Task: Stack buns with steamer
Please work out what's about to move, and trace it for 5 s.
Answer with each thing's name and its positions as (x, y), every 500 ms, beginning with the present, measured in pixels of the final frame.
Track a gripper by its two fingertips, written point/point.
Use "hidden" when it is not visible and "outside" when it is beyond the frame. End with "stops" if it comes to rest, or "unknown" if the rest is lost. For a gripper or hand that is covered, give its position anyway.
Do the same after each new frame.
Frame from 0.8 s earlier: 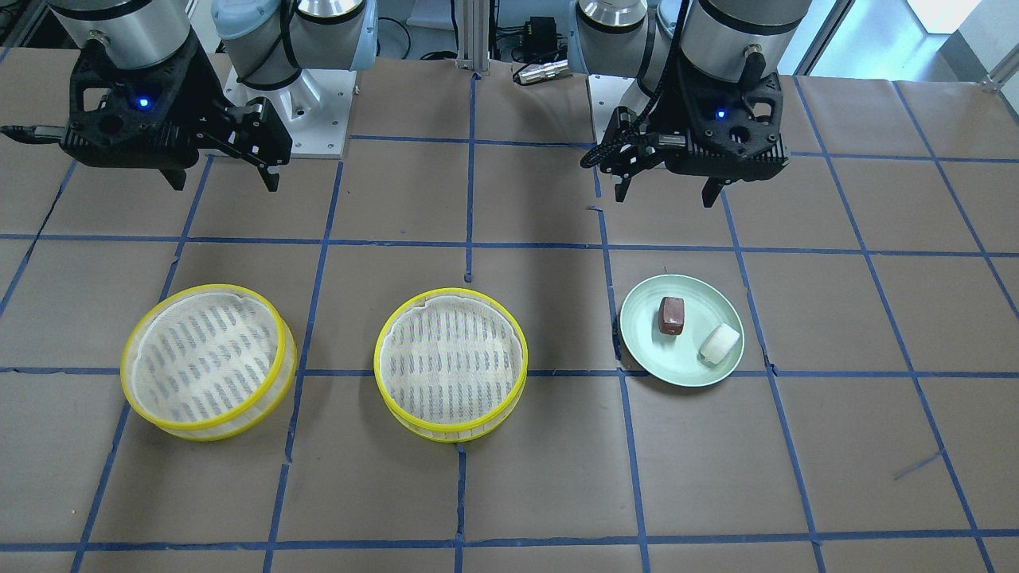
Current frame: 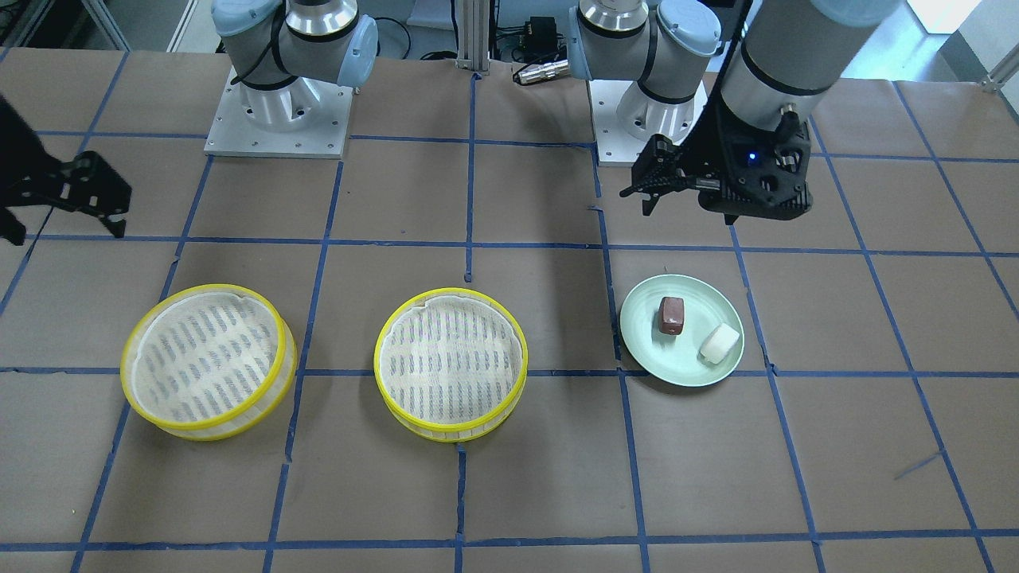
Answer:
yellow-rimmed steamer tray: (209, 361) (209, 361) (209, 361) (201, 361) (191, 361) (180, 361) (187, 349) (208, 340) (236, 339) (297, 341) (363, 343)
white bun: (720, 342) (720, 342) (720, 342) hidden hidden hidden (541, 352) (505, 363) (432, 373) hidden hidden
robot's left gripper: (722, 219)/(648, 211) (763, 282)/(703, 260) (755, 321)/(705, 291) (743, 345)/(699, 314) (730, 344)/(707, 328) (727, 348)/(717, 342) (620, 338)/(607, 336) (498, 345)/(478, 345) (506, 340)/(451, 341) (584, 341)/(526, 340) (674, 327)/(620, 313)
robot's right gripper: (122, 234)/(30, 240) (105, 326)/(32, 332) (150, 348)/(87, 350) (158, 345)/(118, 346) (127, 353)/(121, 353) (102, 358)/(95, 358) (94, 341)/(88, 341) (133, 326)/(127, 325) (149, 323)/(143, 323) (239, 315)/(232, 314) (317, 314)/(311, 313)

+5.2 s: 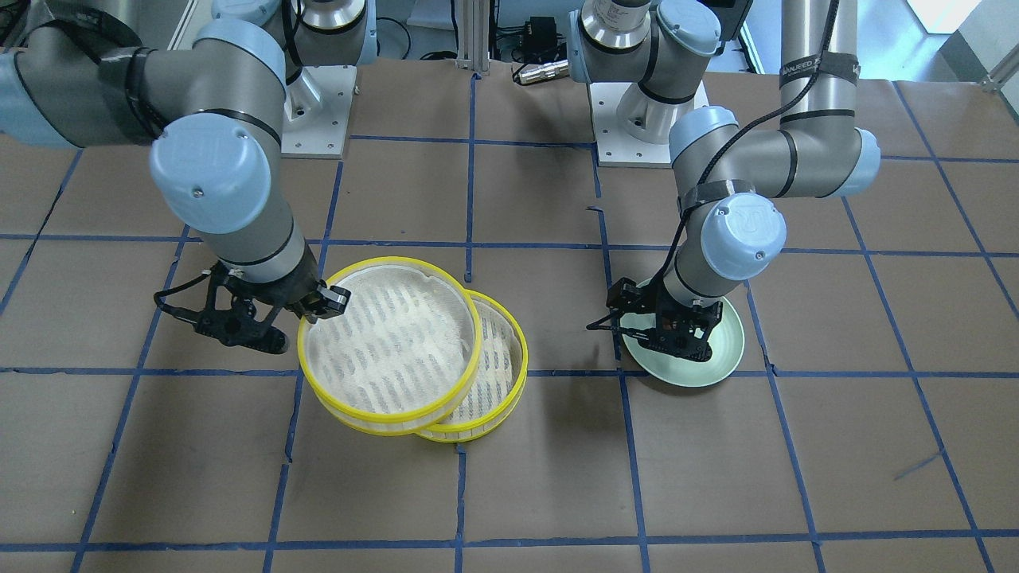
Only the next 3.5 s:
yellow-rimmed steamer tray: (390, 344) (416, 346) (442, 348) stops
brown bun: hidden hidden hidden hidden (563, 344) (509, 358) (456, 373) (446, 376)
robot's left gripper: (691, 322)/(638, 308) (689, 321)/(642, 309) (681, 327)/(666, 324) (643, 337)/(627, 337) (545, 328)/(529, 332) (490, 329)/(457, 340) (526, 314)/(468, 329) (649, 226)/(576, 231)
robot's right gripper: (343, 319)/(337, 317) (375, 325)/(369, 323) (376, 326)/(371, 325) (375, 323)/(370, 321) (383, 321)/(365, 317) (363, 330)/(313, 320) (273, 280)/(211, 275) (288, 180)/(219, 178)

